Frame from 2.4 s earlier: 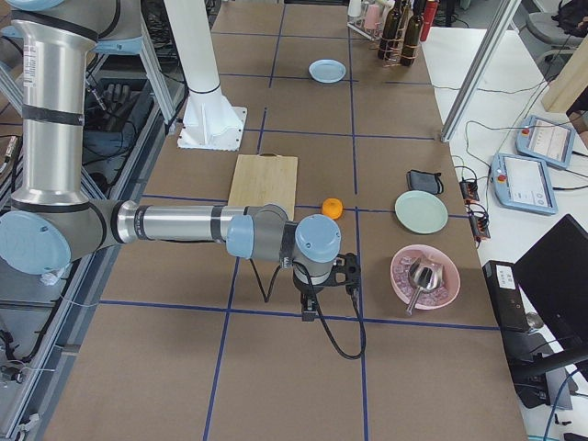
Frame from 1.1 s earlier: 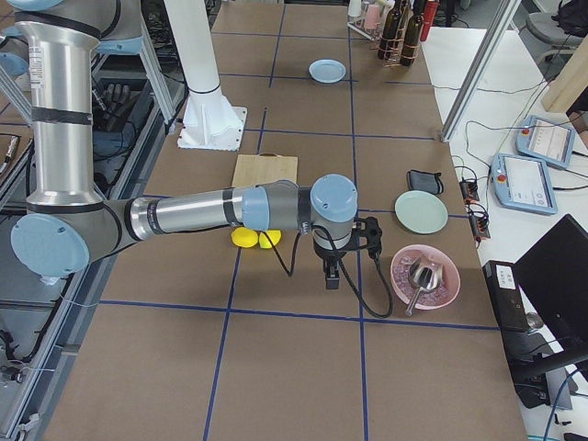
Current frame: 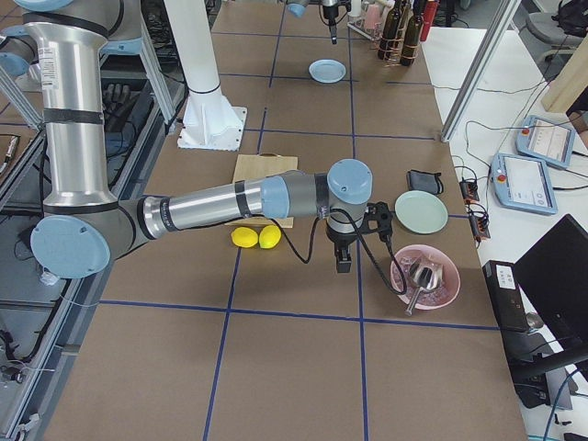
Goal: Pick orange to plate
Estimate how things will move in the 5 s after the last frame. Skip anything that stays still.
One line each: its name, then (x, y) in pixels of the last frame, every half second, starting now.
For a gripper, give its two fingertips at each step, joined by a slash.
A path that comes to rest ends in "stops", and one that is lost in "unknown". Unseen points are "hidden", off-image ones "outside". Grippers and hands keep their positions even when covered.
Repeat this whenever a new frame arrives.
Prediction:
light blue plate: (327, 71) (327, 71) (327, 71) (326, 70) (325, 69) (340, 67) (358, 65) (343, 93) (328, 121) (324, 129) (323, 131)
robot's left gripper: (332, 39)/(333, 46) (325, 53)/(327, 60) (322, 59)/(323, 67) (322, 64)/(322, 67) (322, 62)/(322, 63) (337, 46)/(337, 46) (352, 58)/(353, 58) (334, 97)/(334, 97) (318, 114)/(318, 115) (318, 113)/(320, 116) (333, 91)/(337, 98)
robot's right gripper: (337, 236)/(341, 267) (339, 233)/(342, 264) (340, 232)/(342, 263) (340, 232)/(343, 263) (340, 231)/(343, 262) (343, 227)/(346, 257) (347, 218)/(349, 248) (348, 213)/(350, 242) (347, 212)/(349, 240) (345, 207)/(347, 235) (344, 190)/(345, 215)

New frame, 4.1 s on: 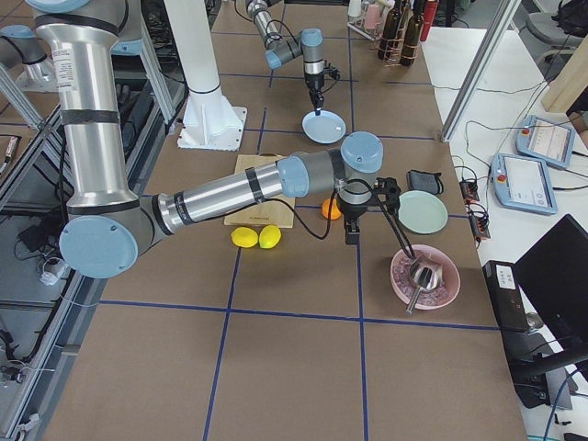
orange fruit: (332, 209) (332, 209) (332, 209) (332, 209) (332, 209) (332, 209) (332, 209) (332, 205) (335, 184) (334, 162) (329, 137)
robot's left gripper: (316, 116)/(317, 116) (322, 109)/(325, 113) (335, 86)/(339, 93) (345, 61)/(346, 69) (347, 55)/(348, 64) (347, 55)/(348, 64) (347, 55)/(348, 63) (347, 54)/(348, 63) (350, 50)/(350, 59) (353, 36)/(350, 47) (350, 21)/(345, 32)
robot's right gripper: (347, 211)/(349, 240) (345, 204)/(347, 231) (343, 187)/(343, 211) (333, 186)/(335, 206) (330, 190)/(333, 208) (331, 195)/(334, 213) (331, 200)/(334, 217) (331, 204)/(333, 218) (332, 185)/(335, 200) (333, 152)/(335, 166) (328, 131)/(330, 144)

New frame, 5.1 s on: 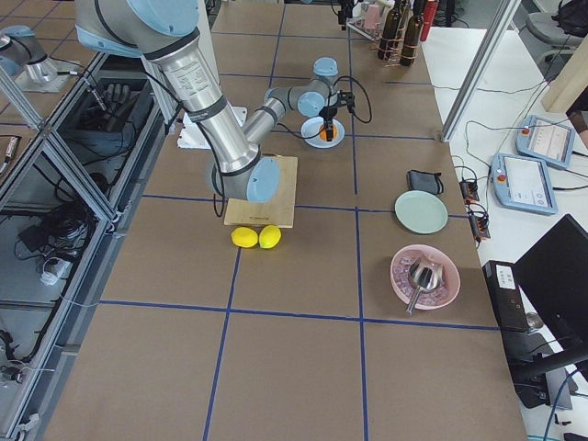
robot's left gripper: (349, 20)/(342, 31) (347, 10)/(341, 21) (345, 7)/(339, 19) (346, 2)/(340, 13) outside/(335, 7) outside/(329, 2) stops
robot's right gripper: (327, 128)/(329, 141) (321, 126)/(323, 137) (321, 123)/(324, 136) (329, 109)/(332, 123) (342, 122)/(346, 139) (352, 158)/(360, 178) (346, 217)/(358, 241) (334, 275)/(343, 308) (330, 288)/(335, 323) (334, 291)/(337, 326) (341, 295)/(341, 330)

